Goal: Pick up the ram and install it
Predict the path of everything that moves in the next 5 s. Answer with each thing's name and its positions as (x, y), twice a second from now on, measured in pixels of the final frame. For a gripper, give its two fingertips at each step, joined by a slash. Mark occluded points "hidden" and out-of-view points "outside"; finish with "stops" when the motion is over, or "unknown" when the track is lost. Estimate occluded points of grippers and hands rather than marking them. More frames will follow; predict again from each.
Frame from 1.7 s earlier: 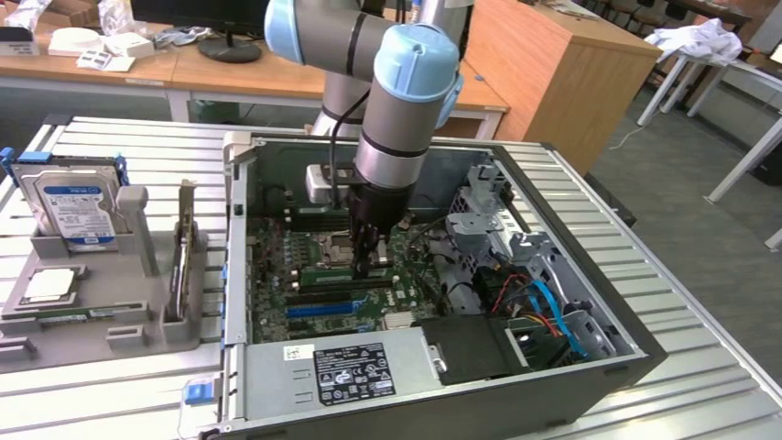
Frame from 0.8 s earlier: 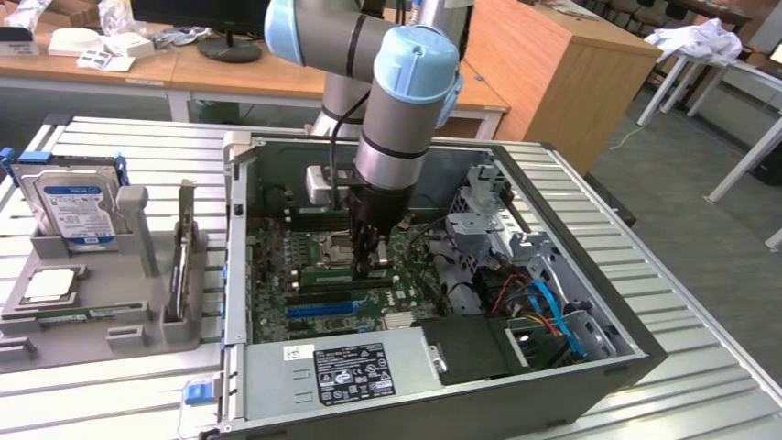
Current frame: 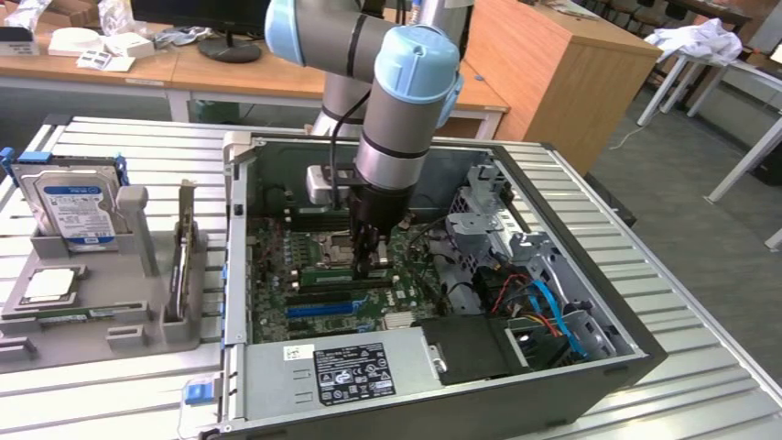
black robot gripper: (360, 277)/(360, 273) (360, 277)/(360, 273) (360, 277)/(360, 273) (360, 278)/(360, 273) (360, 279)/(360, 274) (360, 279)/(360, 274) (360, 279)/(360, 274) (360, 279)/(360, 273) (360, 280)/(360, 267) (362, 272)/(362, 257) (366, 259)/(365, 245)

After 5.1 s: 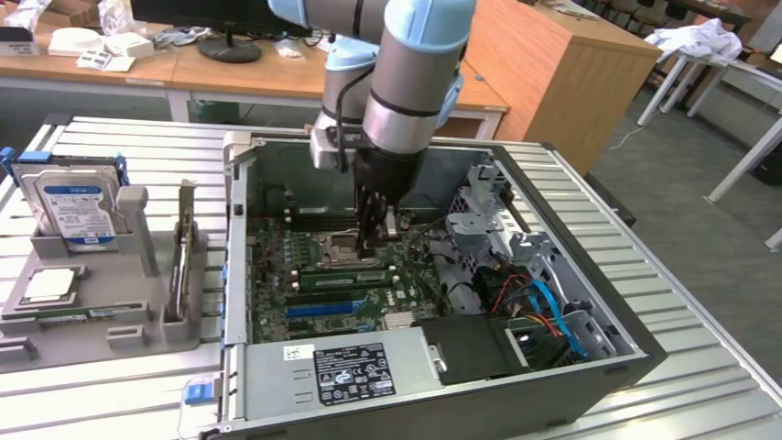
black robot gripper: (367, 257)/(365, 242) (369, 244)/(368, 229) (370, 236)/(369, 221) (370, 236)/(369, 221) (370, 235)/(369, 221) (370, 235)/(369, 220) (371, 234)/(370, 219) (371, 232)/(370, 219) (384, 232)/(383, 219) (395, 234)/(394, 222) (400, 238)/(399, 227)

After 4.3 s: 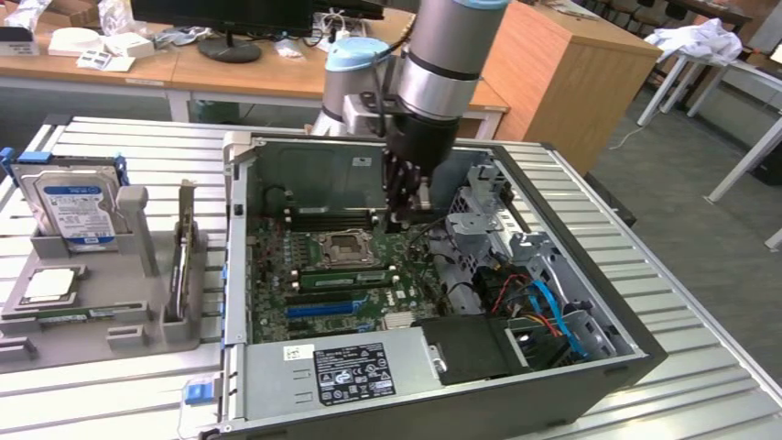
black robot gripper: (393, 232)/(392, 220) (398, 236)/(397, 225) (400, 240)/(399, 231) (400, 246)/(398, 237) (397, 250)/(397, 242) (395, 255)/(395, 247) (393, 259)/(393, 252) (392, 263)/(392, 256) (391, 267)/(391, 259) stops

